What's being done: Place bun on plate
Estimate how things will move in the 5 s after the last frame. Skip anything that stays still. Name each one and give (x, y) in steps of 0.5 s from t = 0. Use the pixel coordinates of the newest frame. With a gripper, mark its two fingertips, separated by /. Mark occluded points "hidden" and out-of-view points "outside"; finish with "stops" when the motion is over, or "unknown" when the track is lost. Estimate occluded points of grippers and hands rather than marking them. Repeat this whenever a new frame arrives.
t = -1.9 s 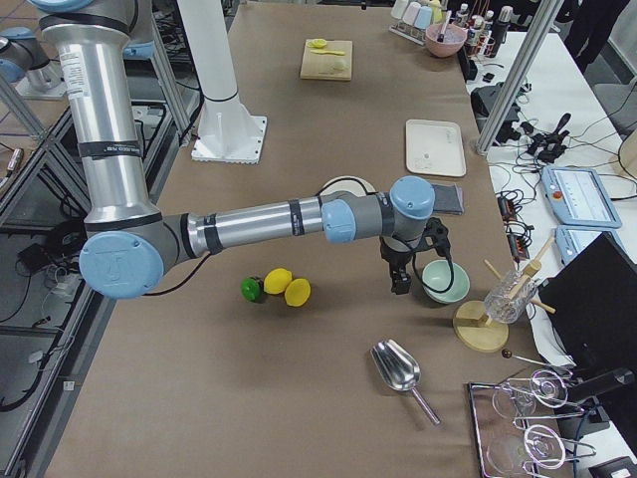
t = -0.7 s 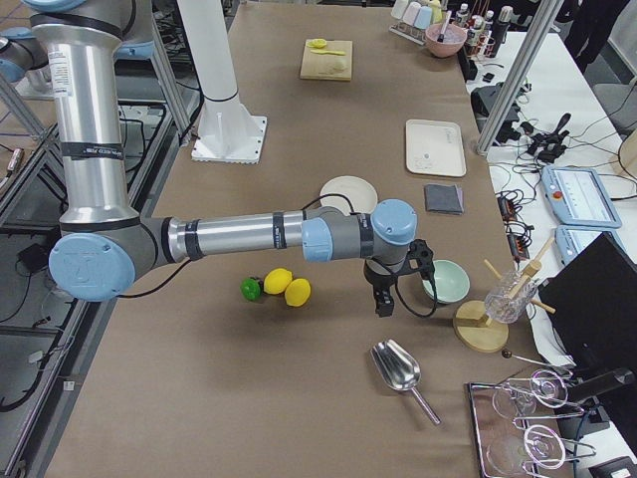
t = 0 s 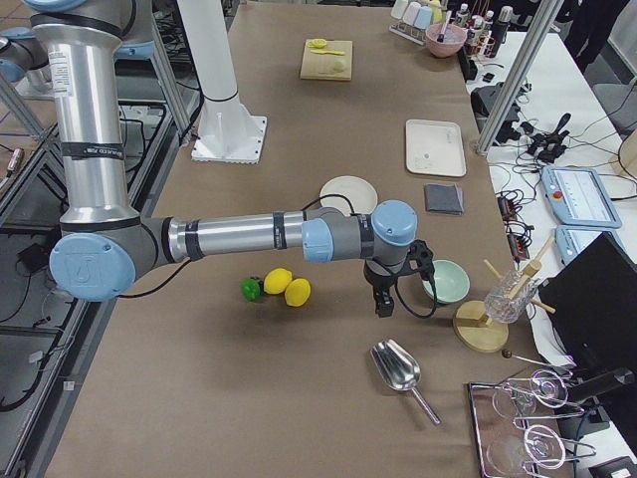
round cream plate: (348, 198) (348, 198) (348, 198) (348, 198) (348, 198) (348, 198) (348, 198) (348, 198) (348, 198) (351, 199) (357, 183)
robot's right gripper: (371, 278)/(379, 311) (370, 278)/(379, 310) (370, 277)/(378, 309) (369, 274)/(377, 306) (370, 264)/(379, 294) (374, 234)/(381, 262) (364, 219)/(370, 244) (357, 209)/(362, 230) (356, 215)/(360, 231) (358, 220)/(360, 224) (361, 206)/(361, 207)

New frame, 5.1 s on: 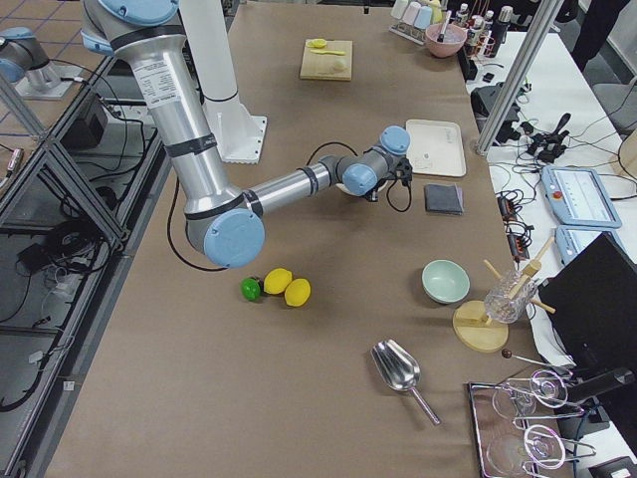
round cream plate: (359, 177) (350, 160) (340, 143) (333, 138) (328, 137) stops
small pale bun: (339, 66) (339, 66) (339, 66) (339, 66) (339, 66) (339, 66) (340, 65) (344, 63) (354, 67) (343, 97) (331, 128)
robot's left gripper: (365, 5)/(365, 13) (362, 34)/(362, 43) (352, 52)/(349, 62) (345, 57)/(342, 67) (343, 58)/(339, 68) (342, 60)/(338, 68) (340, 62)/(338, 67) (342, 62)/(341, 65) (353, 68)/(352, 71) (342, 103)/(342, 106) (330, 130)/(330, 134)
robot's right gripper: (363, 196)/(364, 198) (359, 166)/(359, 167) (342, 157)/(342, 158) (333, 154)/(333, 155) (328, 152)/(328, 153) (328, 150)/(329, 155) (338, 140)/(339, 158) (361, 141)/(360, 162) (383, 166)/(383, 190) (392, 189)/(393, 214) (393, 198)/(395, 224)

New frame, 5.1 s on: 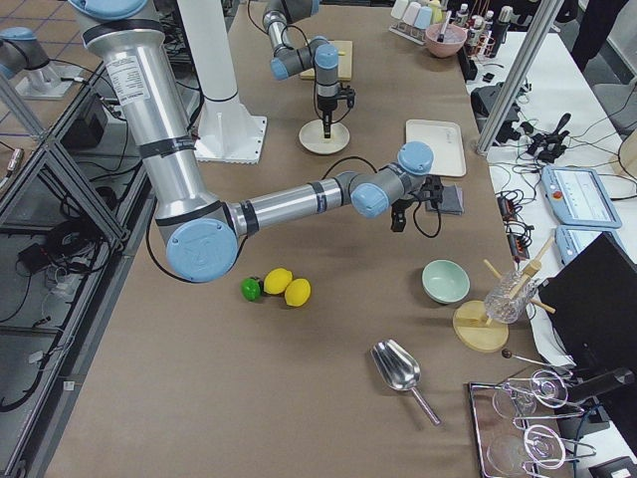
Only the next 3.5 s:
robot's left gripper: (328, 134)/(328, 138) (328, 136)/(328, 141) (339, 112)/(338, 125) (366, 64)/(362, 76) (379, 20)/(372, 30) outside/(368, 8) stops
robot's right gripper: (392, 201)/(394, 227) (391, 203)/(393, 229) (393, 204)/(395, 231) (403, 221)/(407, 249) (400, 257)/(408, 289) (395, 270)/(403, 303) (391, 274)/(399, 307) (391, 275)/(398, 308)

